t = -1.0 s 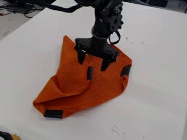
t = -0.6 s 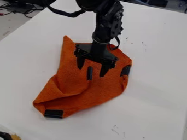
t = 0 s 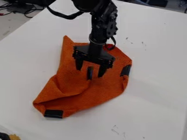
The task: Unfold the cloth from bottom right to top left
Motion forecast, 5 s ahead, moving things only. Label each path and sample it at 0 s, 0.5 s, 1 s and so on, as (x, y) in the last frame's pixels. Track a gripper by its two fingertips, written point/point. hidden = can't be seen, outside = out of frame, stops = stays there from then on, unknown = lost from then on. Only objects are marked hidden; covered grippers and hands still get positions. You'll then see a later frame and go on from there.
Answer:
orange cloth with black tape: (85, 78) (85, 78) (85, 78) (82, 77) (80, 77) (74, 76) (68, 75) (55, 74) (48, 73) (36, 72) (27, 70)
black robot gripper: (79, 70)/(100, 77) (81, 74)/(96, 78) (86, 77)/(91, 78) (73, 69)/(77, 70) (52, 57)/(56, 58) (34, 64)/(38, 65) (24, 63)/(27, 63) (8, 65)/(12, 66) (2, 65)/(6, 65) outside outside

